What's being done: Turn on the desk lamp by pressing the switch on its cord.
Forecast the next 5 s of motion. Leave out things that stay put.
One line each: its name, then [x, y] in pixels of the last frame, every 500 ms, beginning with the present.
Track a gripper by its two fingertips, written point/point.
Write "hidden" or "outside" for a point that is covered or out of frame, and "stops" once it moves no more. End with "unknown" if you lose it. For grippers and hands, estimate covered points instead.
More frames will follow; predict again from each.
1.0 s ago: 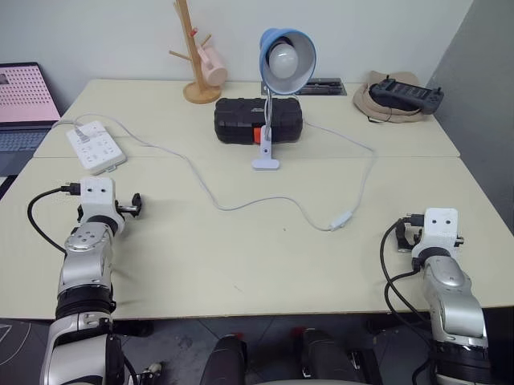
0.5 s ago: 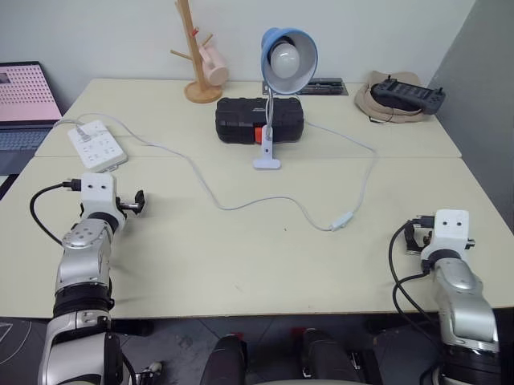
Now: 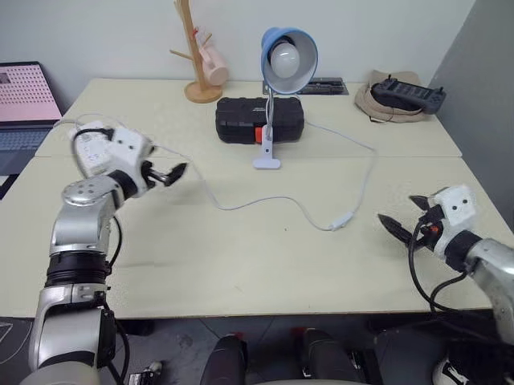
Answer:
white inline cord switch: [341, 221] [341, 221] [341, 221] [340, 220] [332, 203] [319, 160] [320, 160] [316, 167] [317, 172] [318, 168] [316, 168]
left gripper: [187, 164]/[156, 147] [233, 196]/[210, 170] [257, 231]/[240, 199] [267, 244]/[251, 210] [272, 233]/[255, 204] [284, 205]/[263, 192] [308, 169]/[304, 167] [320, 165]/[315, 164] [316, 165]/[312, 164] [316, 162]/[313, 160] [313, 160]/[309, 158]
right gripper: [377, 214]/[409, 197] [358, 225]/[373, 198] [350, 230]/[352, 200] [345, 230]/[342, 208] [337, 210]/[339, 202] [320, 175]/[326, 170] [320, 176]/[324, 172] [317, 184]/[321, 181] [317, 189]/[321, 187] [316, 186]/[321, 184] [314, 185]/[319, 183]

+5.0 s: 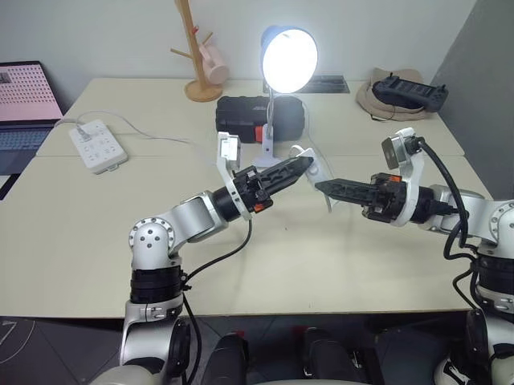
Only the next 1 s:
white inline cord switch: [316, 168] [303, 166] [278, 184]
left gripper: [313, 160]/[309, 158] [267, 197]/[249, 187] [239, 205]/[221, 180]
right gripper: [314, 185]/[319, 183] [304, 180]/[309, 176] [282, 194]/[288, 187]

